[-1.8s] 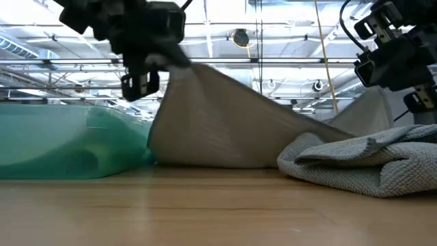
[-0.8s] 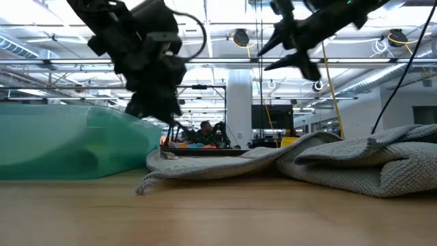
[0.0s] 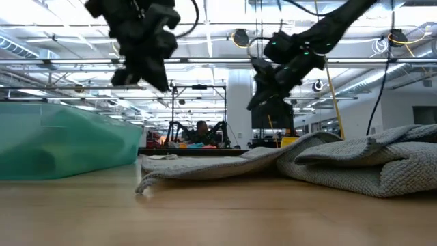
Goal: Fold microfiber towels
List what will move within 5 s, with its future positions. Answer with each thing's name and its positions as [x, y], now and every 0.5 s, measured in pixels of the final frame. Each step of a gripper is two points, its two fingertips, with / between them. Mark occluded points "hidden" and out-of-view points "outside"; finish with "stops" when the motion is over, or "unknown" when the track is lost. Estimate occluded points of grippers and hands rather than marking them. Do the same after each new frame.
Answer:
grey microfiber towel: [238, 162] [238, 162] [238, 162] [238, 162] [239, 160] [244, 154] [246, 151] [246, 151] [246, 151] [247, 149] [250, 146]
robot's left gripper: [166, 92]/[167, 90] [147, 101]/[157, 96] [153, 114]/[169, 106] [151, 114]/[168, 107] [167, 109]/[182, 100] [226, 92]/[237, 79] [254, 112]/[264, 99] [252, 117]/[260, 109] [258, 113]/[260, 111] [259, 103]/[259, 103] [260, 95]/[260, 95]
robot's right gripper: [248, 111]/[253, 118] [238, 124]/[241, 130] [247, 139]/[247, 142] [255, 153]/[255, 154] [260, 145]/[260, 145] [267, 117]/[267, 117] [268, 112]/[268, 112] [267, 111]/[267, 111] [267, 111]/[267, 111] [270, 101]/[271, 105] [261, 92]/[265, 94]

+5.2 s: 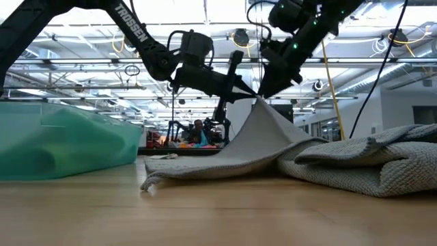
robot's left gripper: [258, 96]/[258, 95] [258, 95]/[259, 95] [252, 97]/[252, 96] [254, 90]/[254, 89] [254, 89]/[254, 88] [240, 77]/[246, 67] [245, 88]/[246, 91] [251, 91]/[250, 95] [256, 97]/[255, 99] [253, 101]/[253, 101] [251, 102]/[251, 102]
robot's right gripper: [259, 96]/[265, 98] [265, 110]/[270, 112] [280, 111]/[285, 115] [252, 98]/[263, 104] [257, 108]/[258, 109] [259, 111]/[259, 111] [257, 108]/[257, 108] [257, 108]/[257, 108] [257, 108]/[257, 108] [264, 107]/[266, 111] [293, 75]/[292, 85]

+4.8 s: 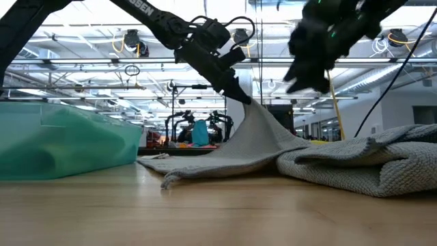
grey microfiber towel: [250, 147] [250, 147] [250, 147] [250, 147] [250, 148] [255, 142] [238, 111] [302, 77] [257, 84] [239, 84] [231, 123]
robot's left gripper: [251, 102]/[251, 102] [251, 102]/[251, 102] [251, 103]/[251, 103] [251, 103]/[251, 103] [249, 105]/[249, 105] [246, 92]/[246, 92] [247, 16]/[247, 16] outside outside outside [193, 69]/[193, 69]
robot's right gripper: [284, 84]/[287, 94] [314, 115]/[309, 119] [325, 154]/[319, 156] [316, 166]/[311, 167] [318, 165]/[317, 165] [306, 121]/[306, 121] [305, 22]/[305, 22] outside outside outside [257, 62]/[257, 62]

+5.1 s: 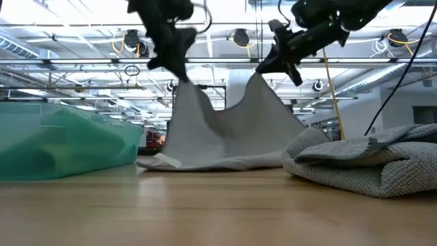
grey microfiber towel: [229, 133] [224, 123] [234, 51] [234, 116] [227, 132] [229, 136] [232, 138] [231, 142] [231, 143] [224, 145] [219, 148]
robot's left gripper: [186, 81]/[187, 81] [190, 60]/[190, 60] outside [192, 44]/[192, 44] [192, 82]/[192, 82] [179, 85]/[179, 84] [158, 108]/[158, 108] [164, 113]/[164, 113] stops
robot's right gripper: [256, 71]/[256, 71] [254, 45]/[254, 45] outside [269, 34]/[269, 34] [265, 80]/[265, 80] [295, 81]/[295, 81] [316, 99]/[316, 99] [330, 121]/[330, 121] [337, 130]/[337, 130] [342, 153]/[342, 153] [337, 144]/[341, 152]

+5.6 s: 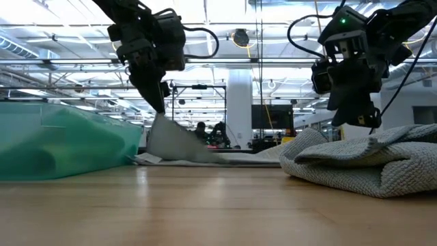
grey microfiber towel: [213, 152] [215, 155] [218, 157] [220, 159] [220, 159] [220, 159] [220, 159] [220, 159] [220, 159] [212, 154] [203, 143]
robot's left gripper: [162, 113]/[161, 111] [160, 119]/[161, 113] [162, 118]/[166, 114] [172, 130]/[179, 123] [164, 148]/[166, 140] [168, 149]/[169, 144] [164, 160]/[162, 159] [165, 159]/[165, 158] [170, 152]/[166, 150] [164, 151]/[164, 150] [188, 99]/[188, 98]
robot's right gripper: [330, 111]/[335, 124] [324, 106]/[329, 119] [313, 91]/[320, 105] [316, 101]/[322, 113] [318, 97]/[322, 109] [311, 95]/[314, 108] [282, 61]/[283, 73] [272, 57]/[273, 69] [274, 61]/[275, 72] [271, 71]/[273, 82] [222, 83]/[222, 93]

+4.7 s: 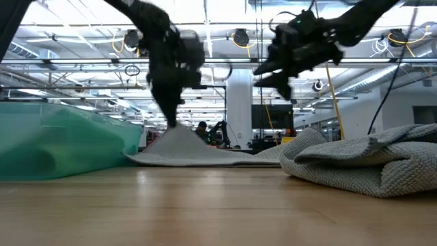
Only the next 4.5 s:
grey microfiber towel: [208, 152] [201, 137] [200, 133] [203, 132] [206, 131] [210, 131] [210, 131] [213, 130] [221, 126] [220, 84]
robot's left gripper: [173, 128]/[173, 128] [192, 90]/[192, 90] [195, 83]/[195, 82] [194, 82]/[195, 80] [161, 97]/[171, 87] [147, 123]/[153, 116] [159, 136]/[163, 127] [166, 142]/[167, 134] [171, 127]/[171, 126] [172, 8]/[171, 8]
robot's right gripper: [253, 75]/[254, 85] [206, 70]/[203, 82] [200, 73]/[194, 86] [196, 84]/[195, 85] [202, 91]/[202, 91] [205, 87]/[205, 87] [205, 86]/[204, 87] [205, 86]/[204, 86] [205, 85]/[205, 85] [219, 2]/[219, 2]

